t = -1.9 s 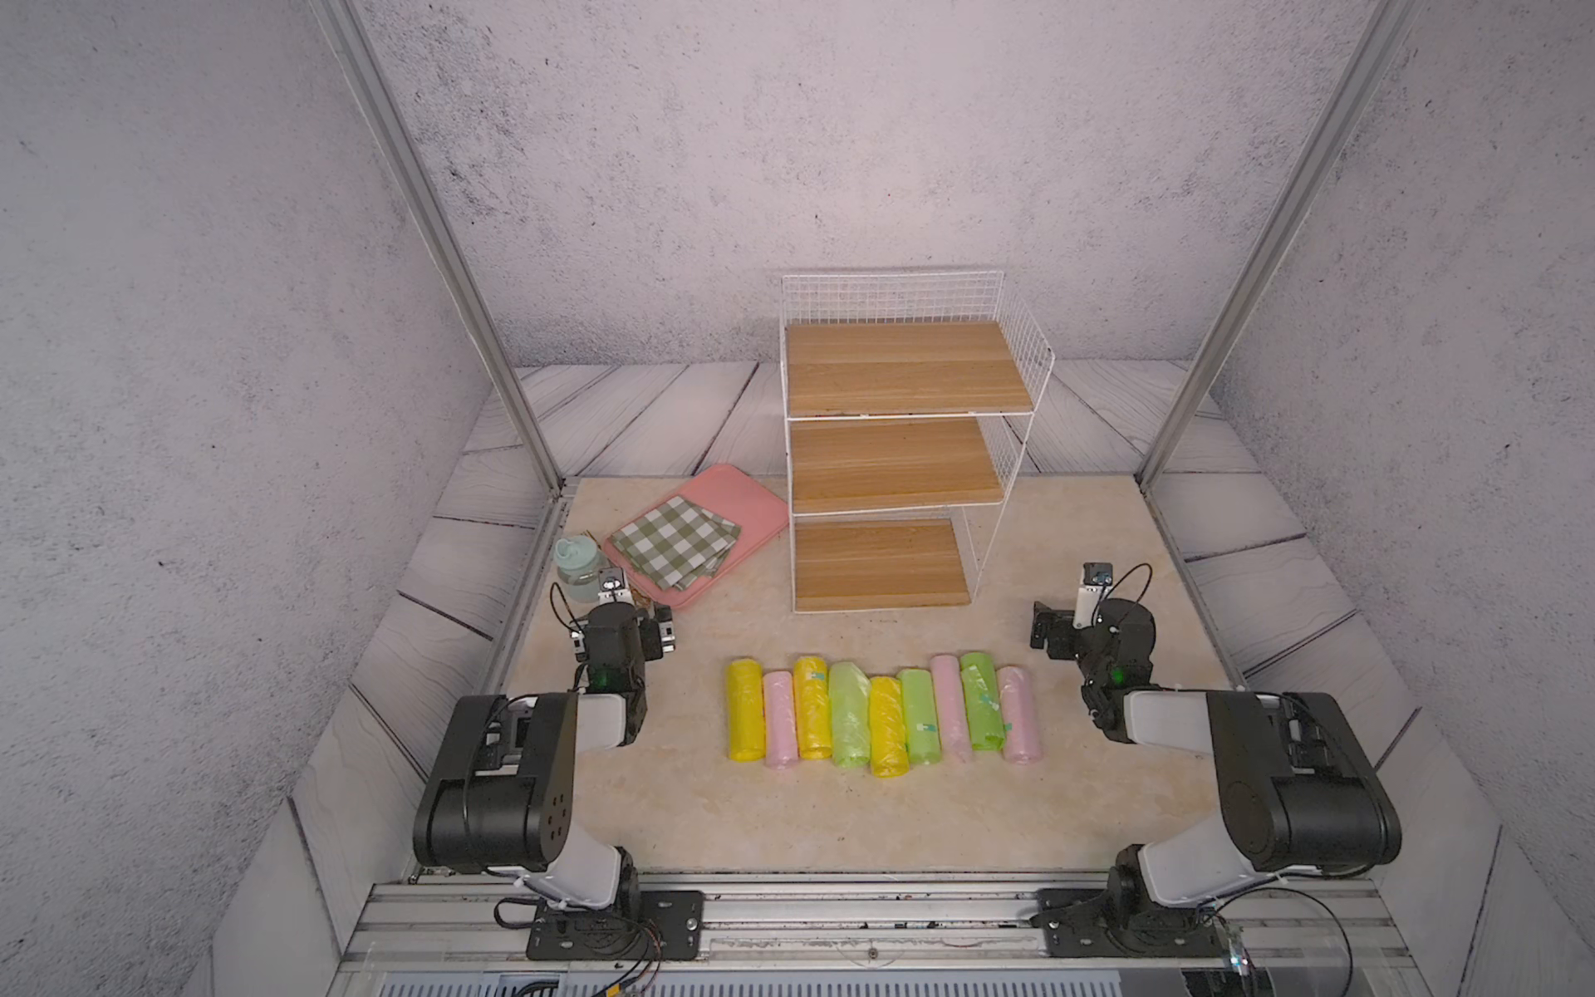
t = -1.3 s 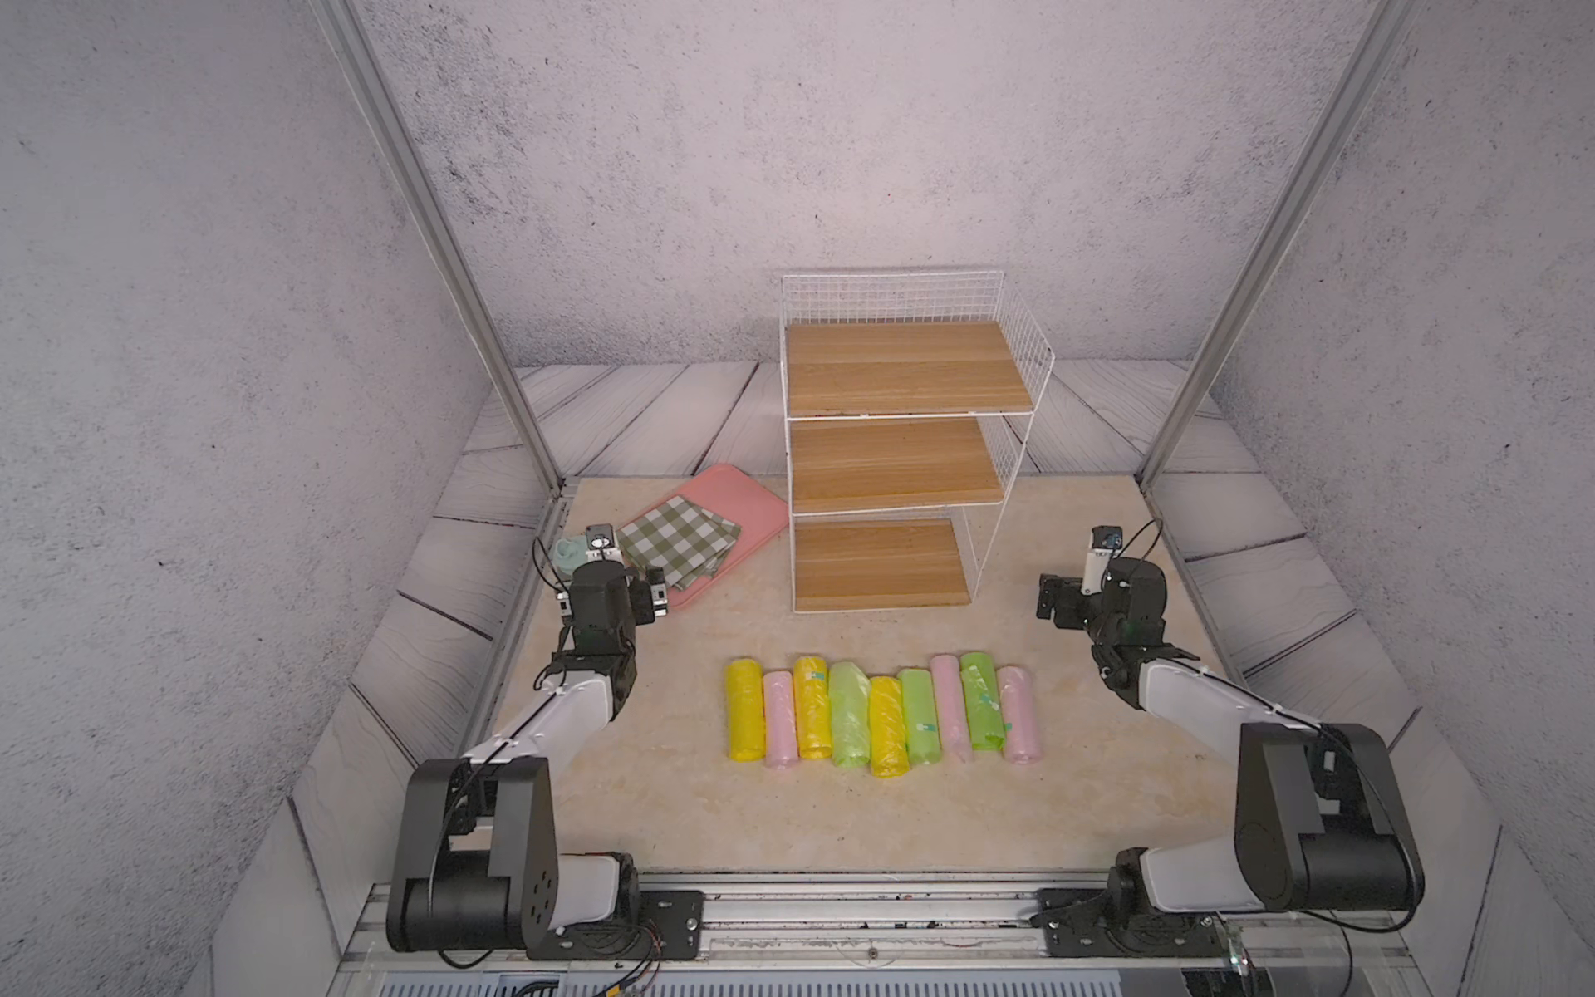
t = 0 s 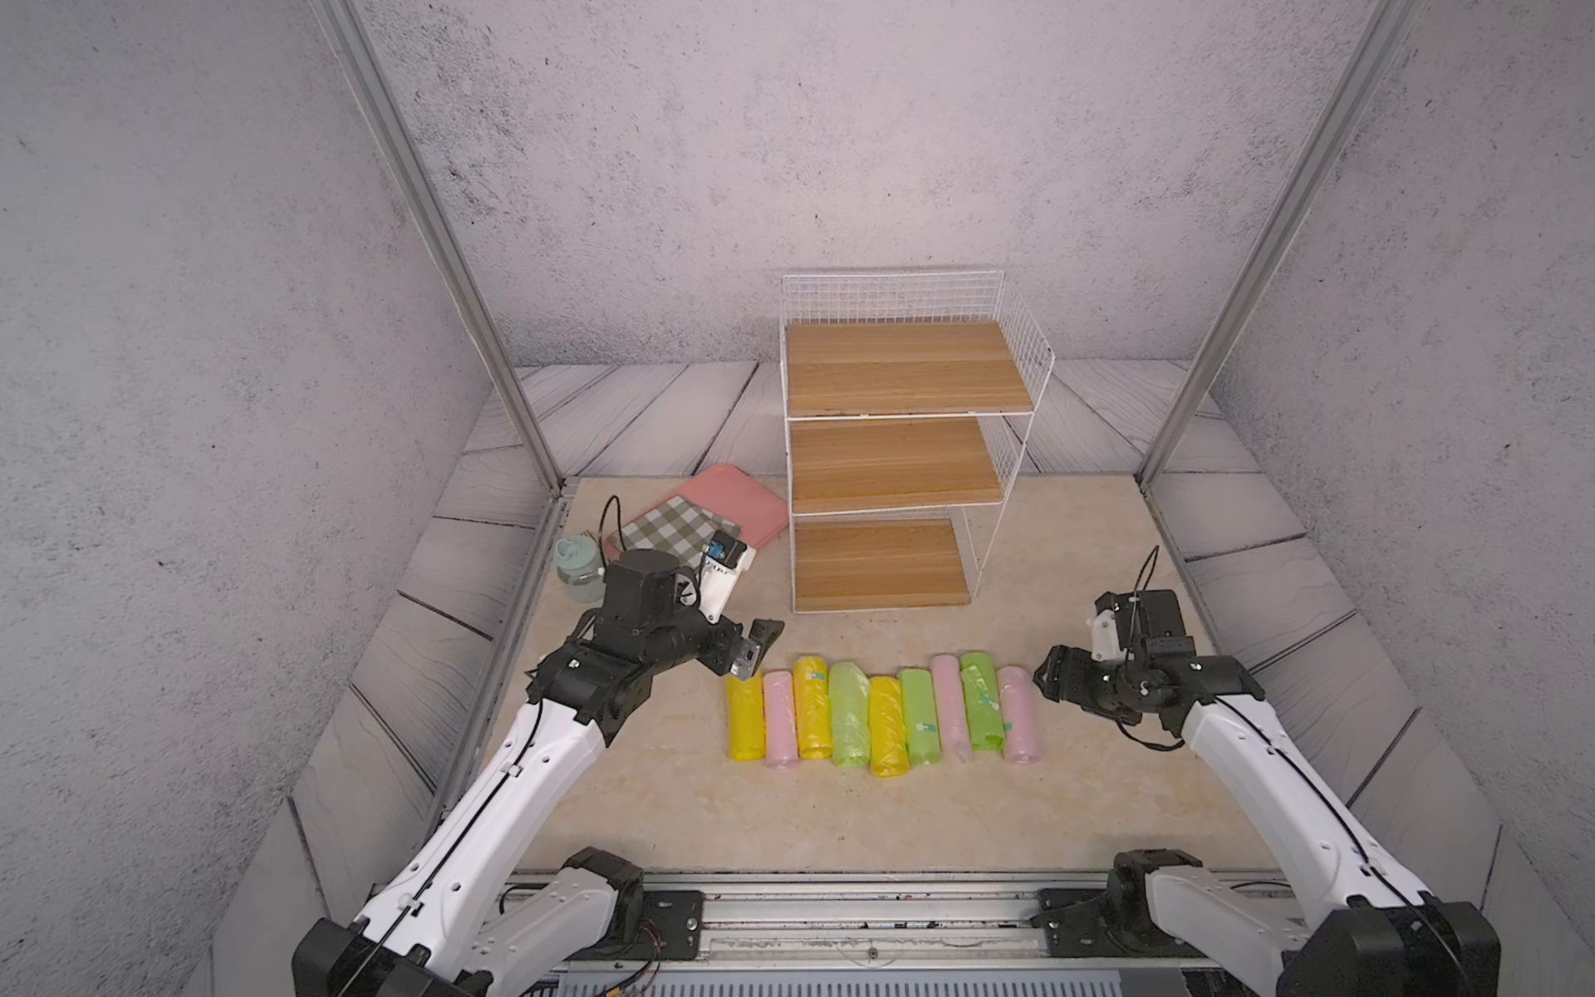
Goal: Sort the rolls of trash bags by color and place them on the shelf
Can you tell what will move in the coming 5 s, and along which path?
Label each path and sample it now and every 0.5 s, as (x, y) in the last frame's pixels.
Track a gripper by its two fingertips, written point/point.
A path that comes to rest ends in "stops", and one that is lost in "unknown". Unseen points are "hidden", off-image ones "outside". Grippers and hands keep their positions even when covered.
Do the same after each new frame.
pink trash bag roll: (1017, 713) (1017, 713) (1017, 713) (1018, 712) (1025, 706) (1023, 673) (1001, 603) (958, 591) (916, 578) (877, 567) (850, 560)
robot's left gripper: (727, 592)/(782, 627) (761, 612)/(809, 654) (776, 618)/(822, 662) (785, 629)/(828, 675) (785, 625)/(829, 671) (779, 615)/(826, 661) (770, 577)/(821, 623) (739, 568)/(795, 606) (730, 572)/(787, 602) (720, 575)/(778, 601) (716, 580)/(775, 602)
robot's right gripper: (1036, 677)/(1084, 694) (1021, 712)/(1065, 730) (1009, 724)/(1048, 739) (1011, 737)/(1045, 749) (1020, 734)/(1044, 742) (1022, 706)/(1044, 712) (999, 626)/(1017, 629) (942, 596)/(958, 598) (895, 603)/(909, 609) (868, 587)/(880, 595) (833, 580)/(844, 589)

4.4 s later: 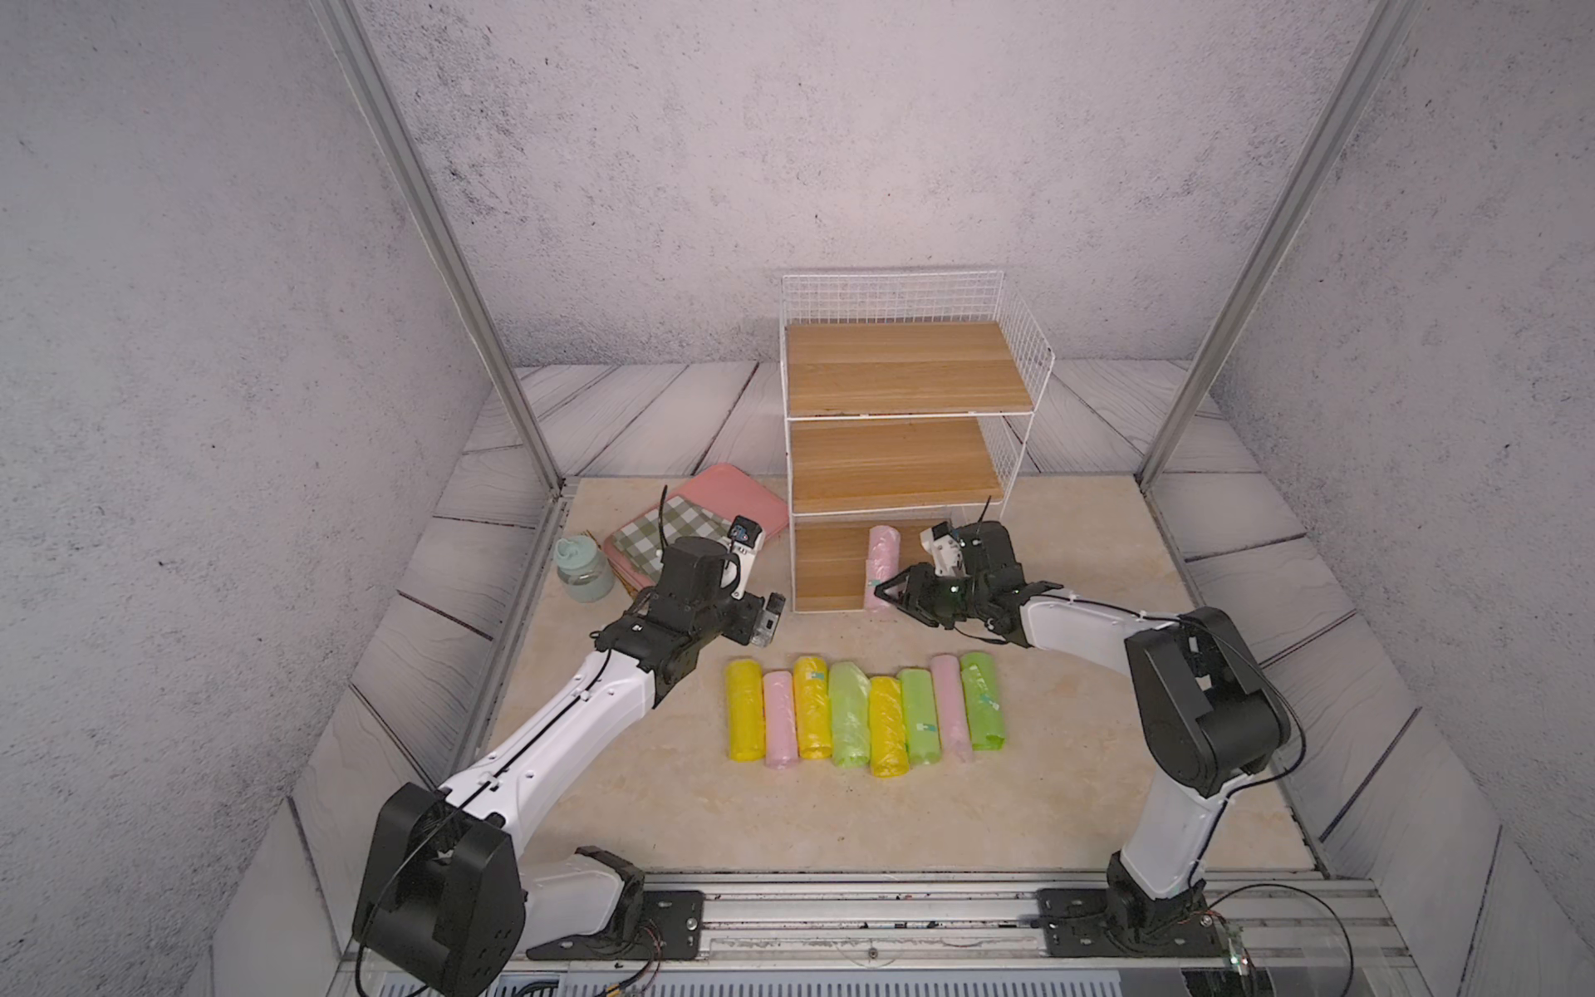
pink trash bag roll: (882, 568) (855, 561) (828, 555) stops
robot's left gripper: (721, 574)/(779, 600) (718, 579)/(776, 602) (715, 583)/(773, 605) (713, 583)/(772, 605) (712, 587)/(771, 609) (717, 562)/(778, 587) (747, 562)/(802, 599) (772, 591)/(818, 640) (795, 611)/(834, 668) (804, 628)/(839, 686) (814, 637)/(847, 698)
robot's right gripper: (875, 592)/(887, 600) (837, 575)/(848, 584) (819, 575)/(830, 584) (810, 580)/(825, 591) (811, 588)/(832, 600) (837, 594)/(865, 601) (889, 619)/(924, 620) (931, 665)/(971, 663) (947, 711)/(985, 710) (946, 712)/(977, 711) (936, 710)/(968, 709)

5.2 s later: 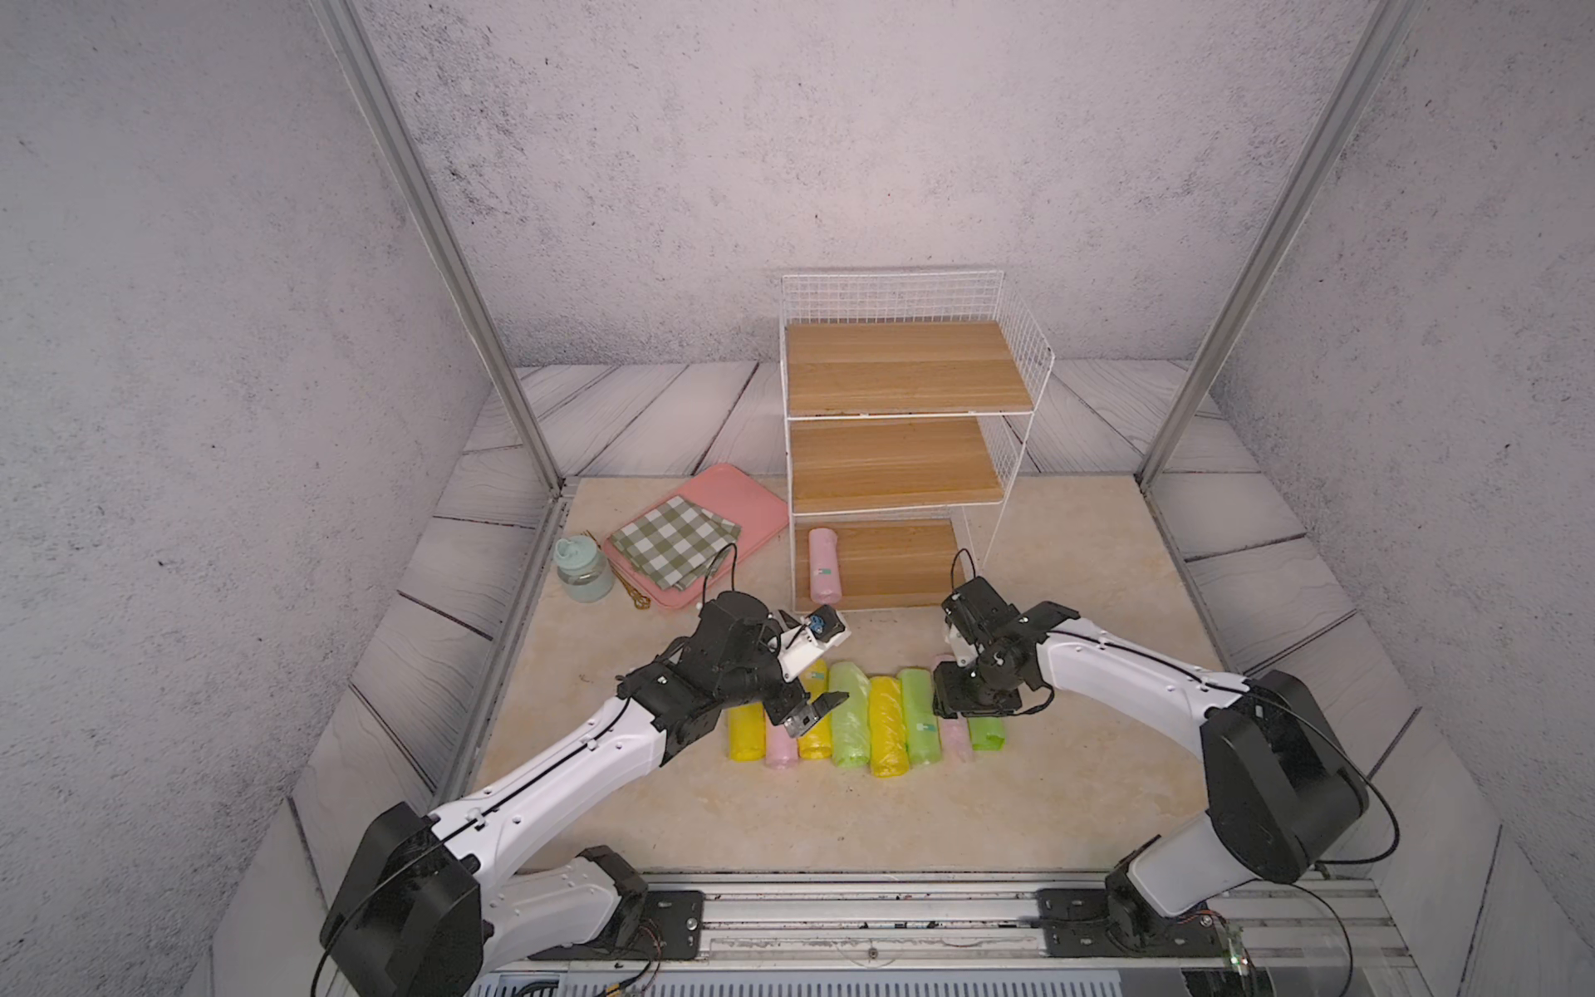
pink trash bag roll: (950, 705) (953, 707) (954, 701) (951, 674) (922, 642) (901, 609) (885, 577) (873, 559) (865, 567) (852, 573) (852, 573)
robot's left gripper: (813, 637)/(846, 697) (812, 638)/(845, 698) (813, 638)/(846, 698) (814, 620)/(852, 677) (796, 584)/(841, 635) (772, 573)/(824, 616) (752, 570)/(808, 605) (749, 583)/(804, 614) stops
robot's right gripper: (935, 711)/(967, 710) (941, 721)/(972, 719) (948, 719)/(970, 719) (948, 693)/(967, 692) (922, 664)/(938, 664) (886, 619)/(900, 623) (875, 585)/(887, 591) (864, 570)/(874, 576) (857, 577)/(869, 585) (848, 573)/(867, 585) (852, 585)/(880, 599)

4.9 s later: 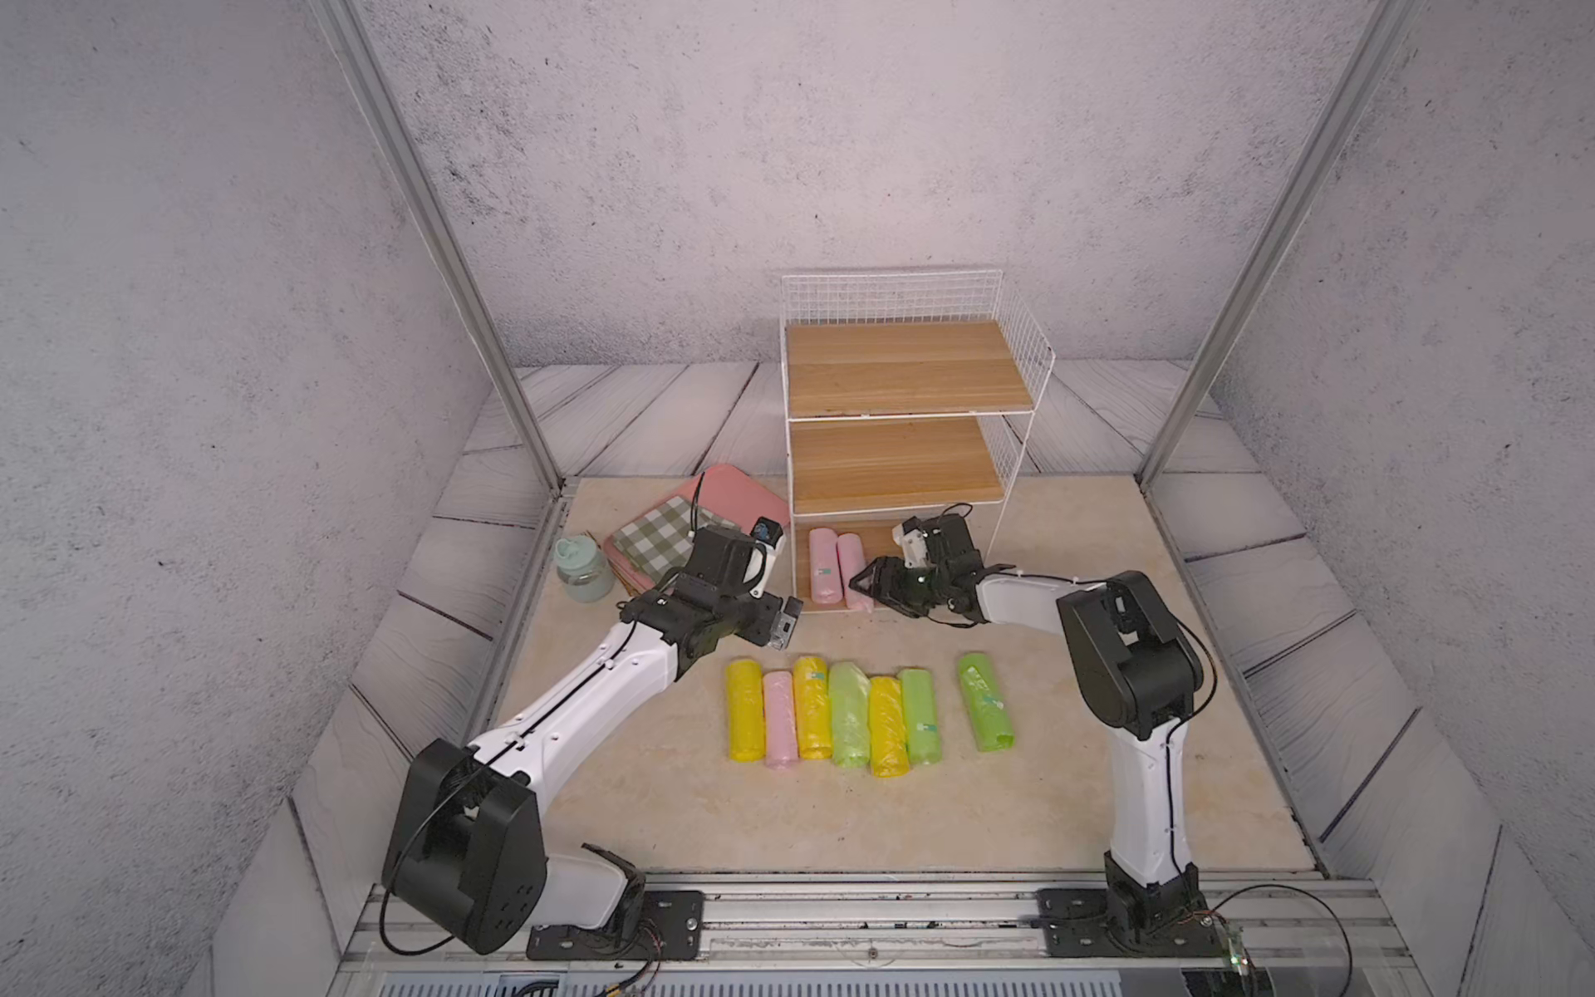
robot's left gripper: (739, 586)/(796, 612) (732, 584)/(791, 611) (728, 601)/(787, 630) (731, 630)/(791, 657) (743, 664)/(801, 683) (751, 684)/(798, 694) (757, 688)/(794, 694) (762, 698)/(796, 704) (764, 701)/(796, 706) (763, 697)/(788, 701) (763, 678)/(784, 680)
robot's right gripper: (850, 583)/(874, 596) (860, 591)/(889, 602) (864, 605)/(894, 612) (876, 645)/(906, 642) (896, 682)/(935, 668) (905, 692)/(949, 675) stops

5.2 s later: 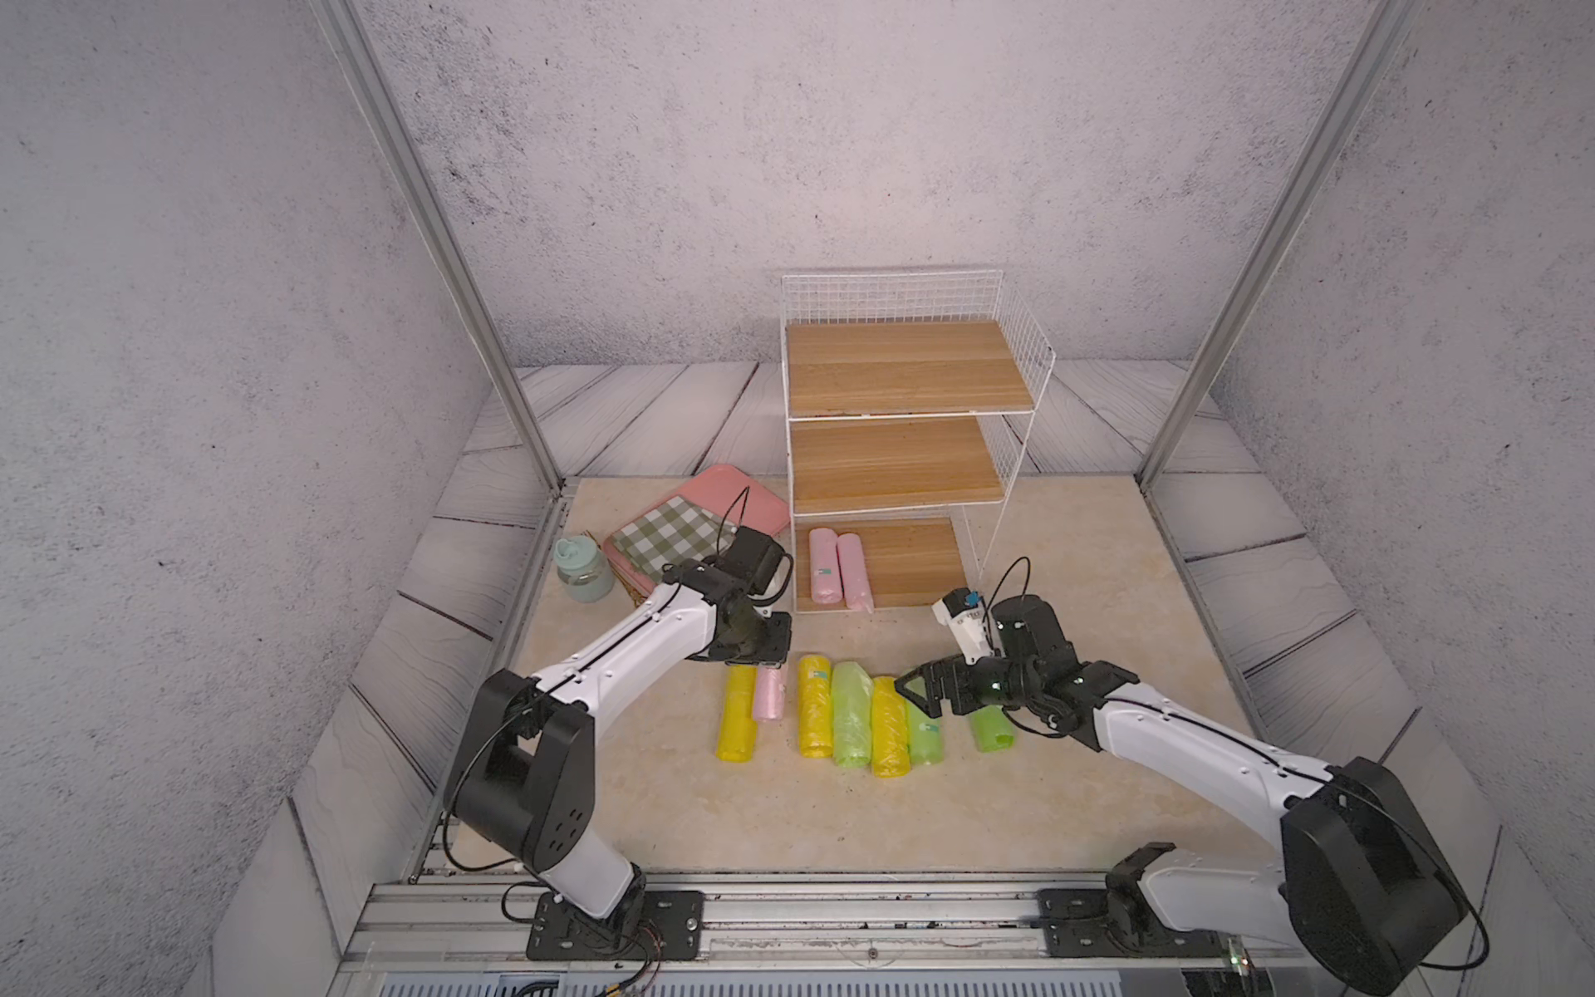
pink trash bag roll: (773, 673) (790, 621) (819, 599) (831, 593) (837, 593) (841, 596) (844, 601) (862, 613) (882, 608) (897, 585) (895, 577)
robot's left gripper: (762, 656)/(782, 657) (776, 602)/(793, 603) (810, 577)/(823, 578) (818, 575)/(830, 577) (824, 573)/(836, 574) (828, 570)/(839, 572) (824, 579)/(839, 582) (800, 577)/(842, 590) (762, 584)/(814, 599) (736, 598)/(794, 615) (718, 627)/(778, 641)
robot's right gripper: (896, 686)/(939, 672) (865, 645)/(895, 635) (856, 630)/(876, 622) (844, 625)/(856, 613) (835, 619)/(844, 609) (834, 619)/(839, 614) (837, 626)/(843, 622) (853, 649)/(862, 646) (876, 633)/(889, 637) (885, 607)/(901, 613) (884, 600)/(901, 606)

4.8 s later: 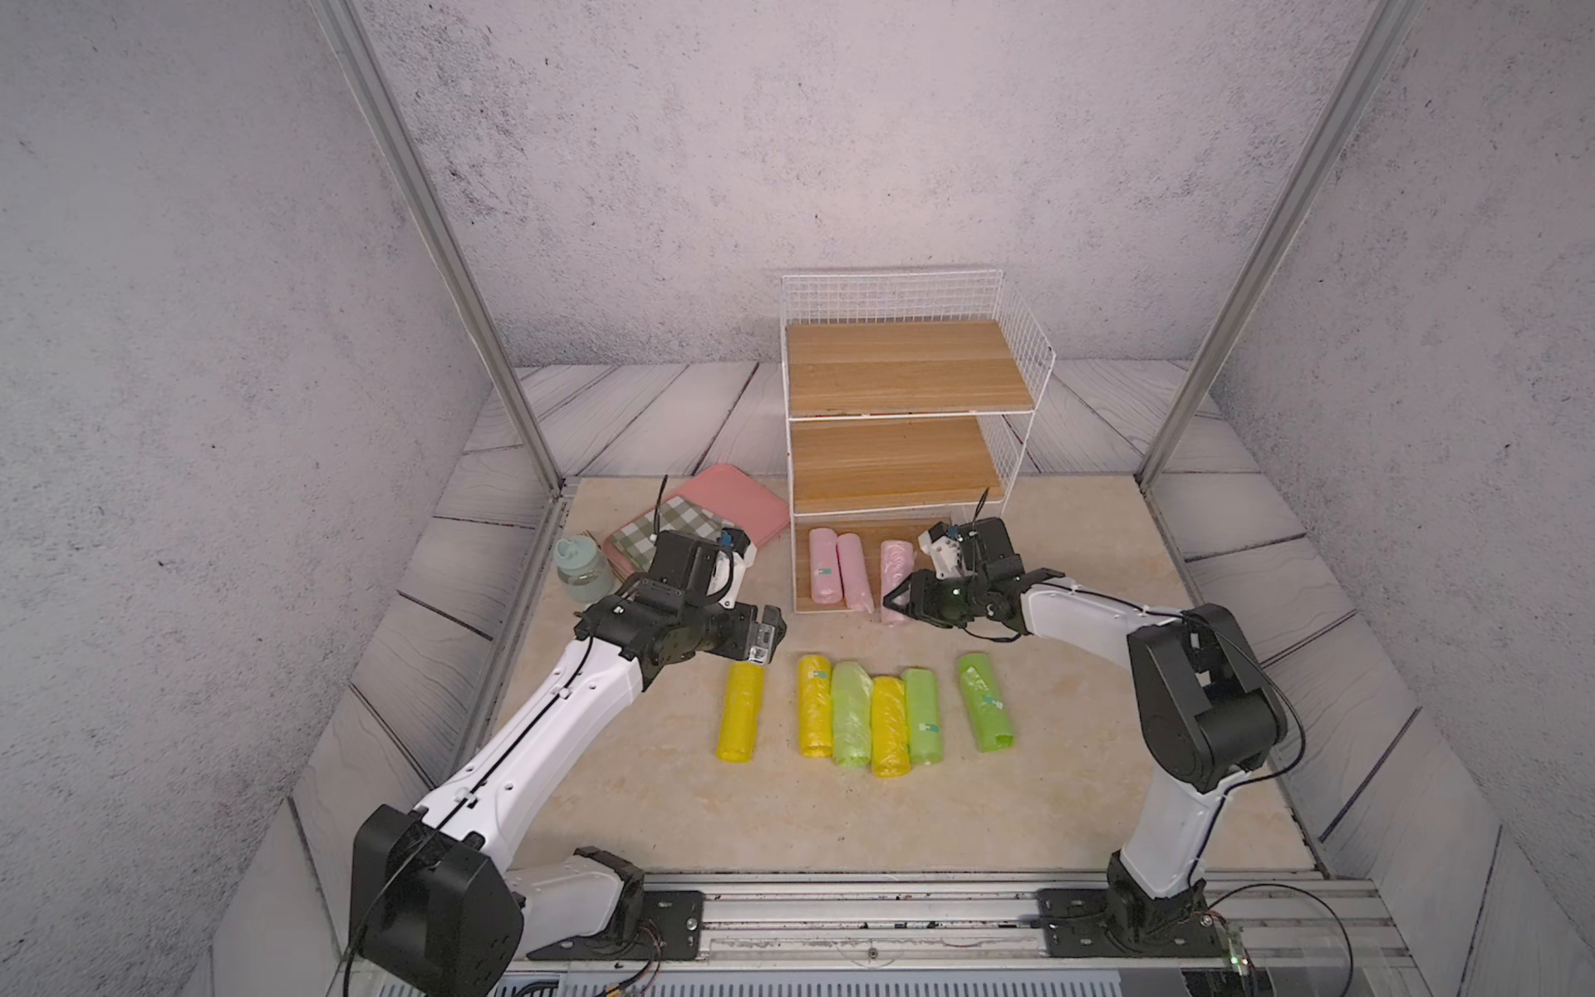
robot's left gripper: (724, 616)/(784, 631) (713, 635)/(773, 648) (709, 640)/(770, 651) (703, 656)/(764, 665) (703, 662)/(764, 671) (702, 671)/(763, 679) (704, 677)/(762, 685) (706, 681)/(762, 689) (707, 685)/(762, 692) stops
robot's right gripper: (885, 601)/(901, 607) (882, 592)/(898, 598) (878, 590)/(894, 596) (873, 585)/(900, 595) (875, 585)/(904, 595) (879, 585)/(903, 591) (878, 586)/(904, 590) (883, 589)/(918, 593) (892, 605)/(927, 606) (895, 637)/(937, 626) (904, 656)/(948, 642)

